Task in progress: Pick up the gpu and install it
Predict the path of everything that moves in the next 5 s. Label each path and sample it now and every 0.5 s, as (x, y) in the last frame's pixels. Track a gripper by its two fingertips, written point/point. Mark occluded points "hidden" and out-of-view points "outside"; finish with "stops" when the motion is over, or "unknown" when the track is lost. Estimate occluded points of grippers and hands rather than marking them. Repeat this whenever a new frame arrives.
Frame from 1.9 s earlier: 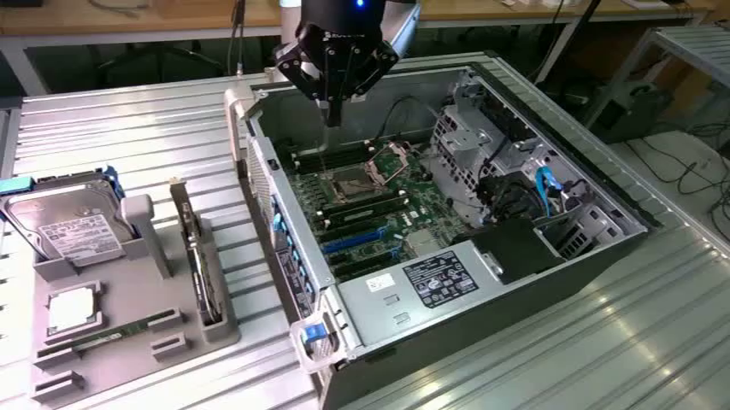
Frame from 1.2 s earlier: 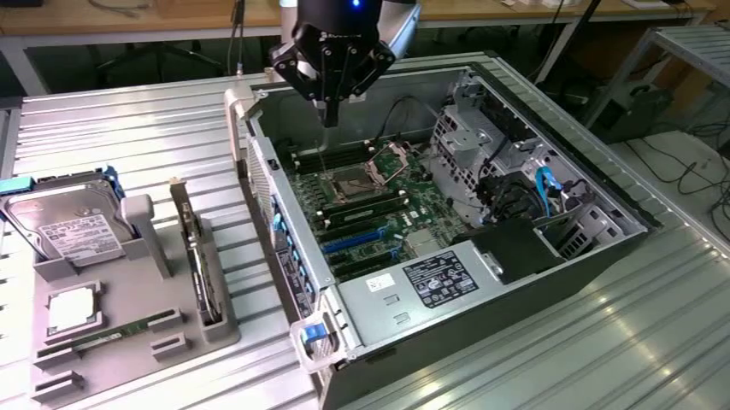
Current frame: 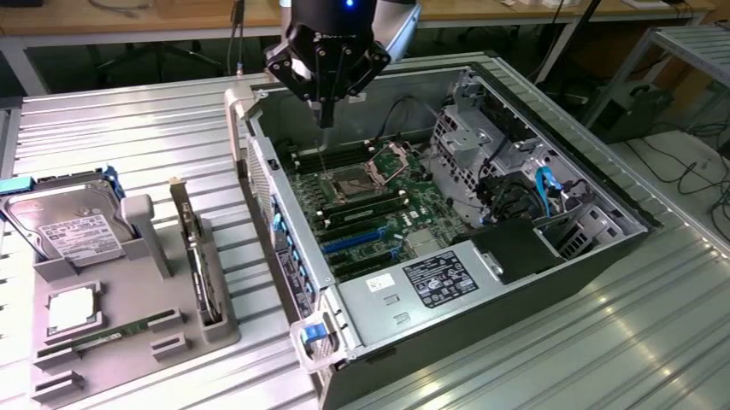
gripper: (325, 124)/(324, 124) (323, 124)/(322, 124) (320, 124)/(320, 125) (318, 125)/(317, 125) (314, 126)/(313, 126) (311, 127)/(311, 127) (309, 127)/(308, 127) (307, 128)/(306, 128) (305, 128)/(304, 128) stops

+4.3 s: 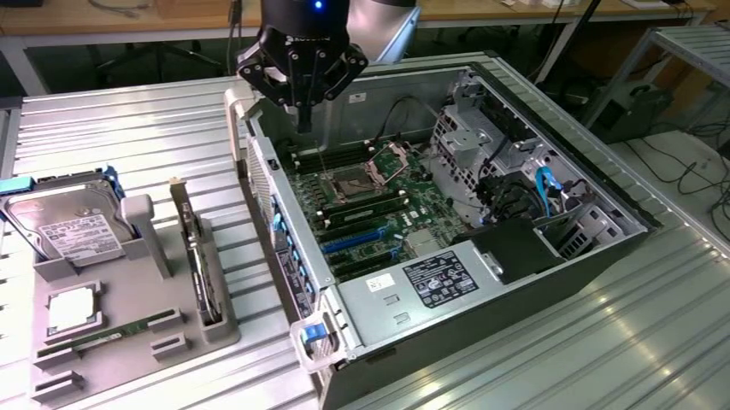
gripper: (303, 128)/(303, 129) (301, 129)/(300, 129) (298, 130)/(297, 130) (295, 131)/(295, 131) (293, 132)/(293, 132) (291, 133)/(290, 133) (287, 134)/(287, 134) (283, 135)/(283, 135) (280, 136)/(280, 136) stops

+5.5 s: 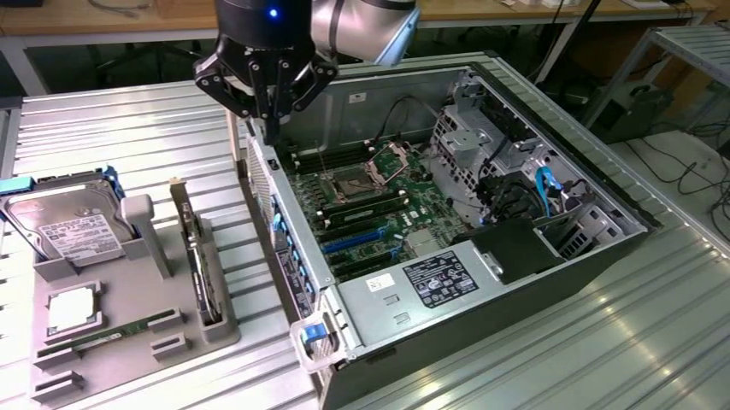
gripper: (273, 140)/(273, 140) (270, 142)/(270, 142) (267, 144)/(267, 144) (265, 145)/(265, 145) (262, 147)/(262, 147) (260, 148)/(260, 149) (257, 150)/(257, 151) (254, 153)/(253, 153) (248, 155)/(247, 155) (242, 156)/(241, 156) (236, 157)/(235, 158)

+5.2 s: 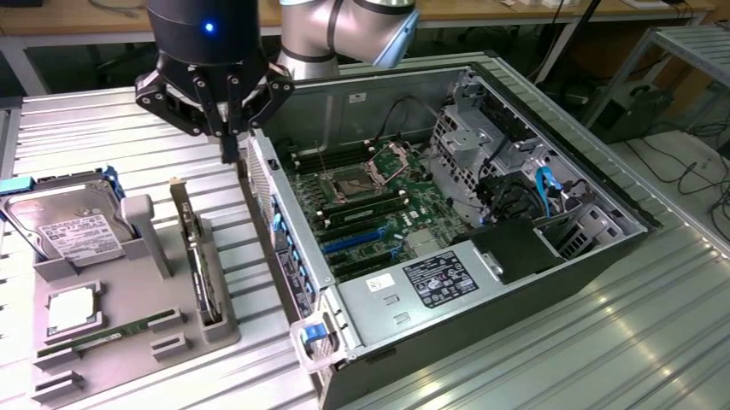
gripper: (233, 158)/(232, 158) (228, 159)/(228, 159) (224, 160)/(223, 160) (220, 161)/(220, 161) (217, 161)/(216, 161) (214, 162)/(213, 162) (208, 163)/(208, 163) (202, 164)/(202, 165) (197, 166)/(196, 166) (191, 167)/(190, 167) (187, 168)/(186, 168)

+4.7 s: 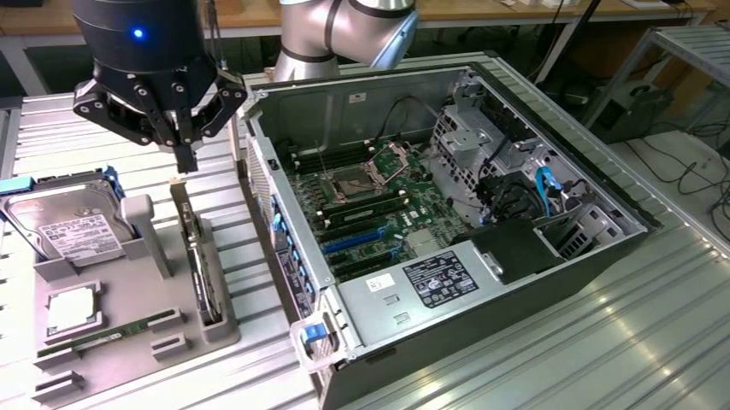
gripper: (189, 167)/(188, 167) (184, 168)/(184, 168) (172, 171)/(171, 171) (167, 172)/(167, 172) (167, 172)/(166, 172) (167, 172)/(166, 172) (175, 171)/(159, 173) (187, 168)/(146, 174) (197, 166)/(134, 176) (198, 173)/(137, 185) (198, 177)/(137, 190)

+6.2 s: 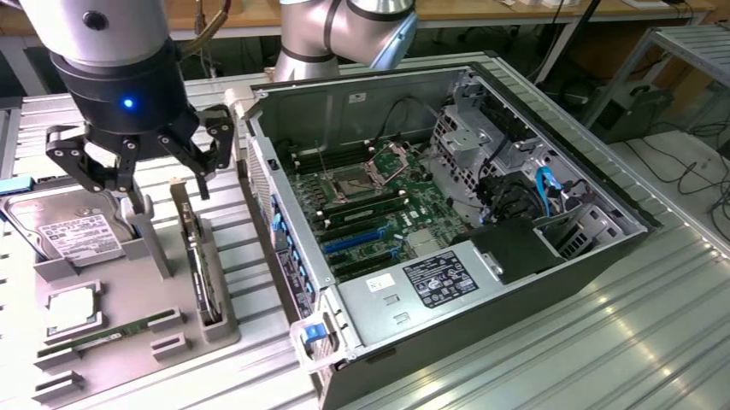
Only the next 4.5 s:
gripper: (203, 196)/(144, 208) (205, 206)/(148, 219) (206, 213)/(150, 227) (207, 216)/(151, 230) (208, 219)/(153, 233) (208, 221)/(154, 235) (209, 223)/(155, 237) (209, 224)/(155, 239) (210, 227)/(156, 241) (211, 231)/(158, 246)

